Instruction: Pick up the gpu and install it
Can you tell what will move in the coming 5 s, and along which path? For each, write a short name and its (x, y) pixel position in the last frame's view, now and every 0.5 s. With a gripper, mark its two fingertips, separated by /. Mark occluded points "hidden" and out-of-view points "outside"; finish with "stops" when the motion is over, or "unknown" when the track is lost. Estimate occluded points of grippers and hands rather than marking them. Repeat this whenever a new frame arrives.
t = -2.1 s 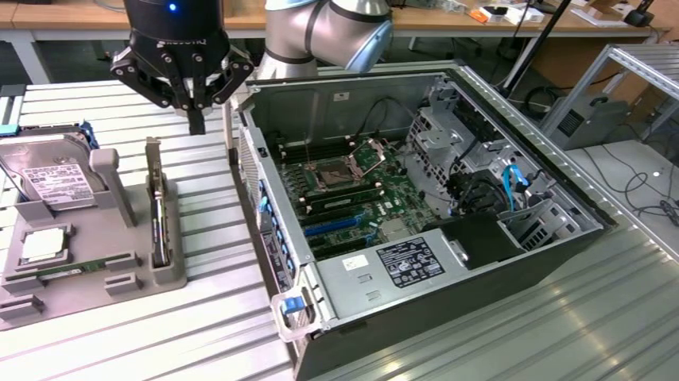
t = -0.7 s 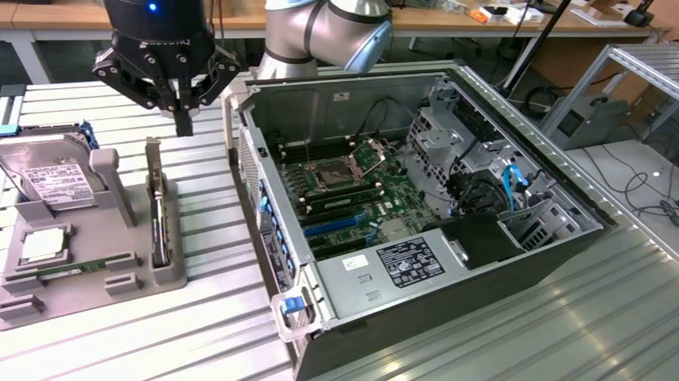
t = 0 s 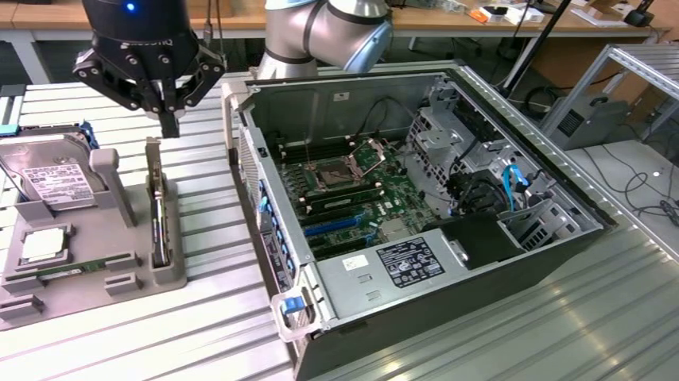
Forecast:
gripper: (172, 131)/(171, 131) (166, 132)/(166, 132) (166, 132)/(166, 132) (166, 132)/(166, 132) (174, 131)/(158, 132) (179, 131)/(153, 133) stops

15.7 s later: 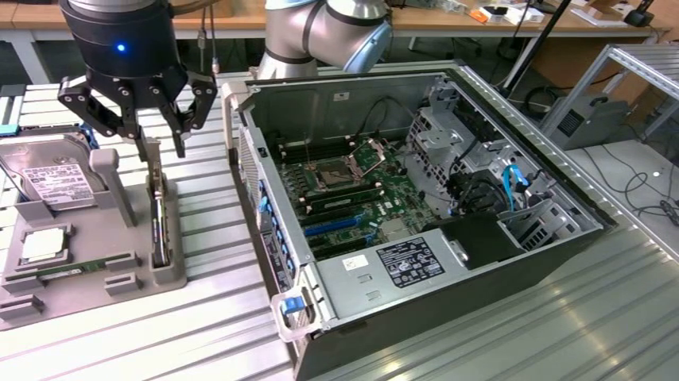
gripper: (179, 151)/(147, 154) (177, 152)/(145, 155) (176, 154)/(144, 157) (175, 155)/(143, 159) (175, 157)/(143, 160) (175, 158)/(143, 162) (174, 159)/(143, 163) stops

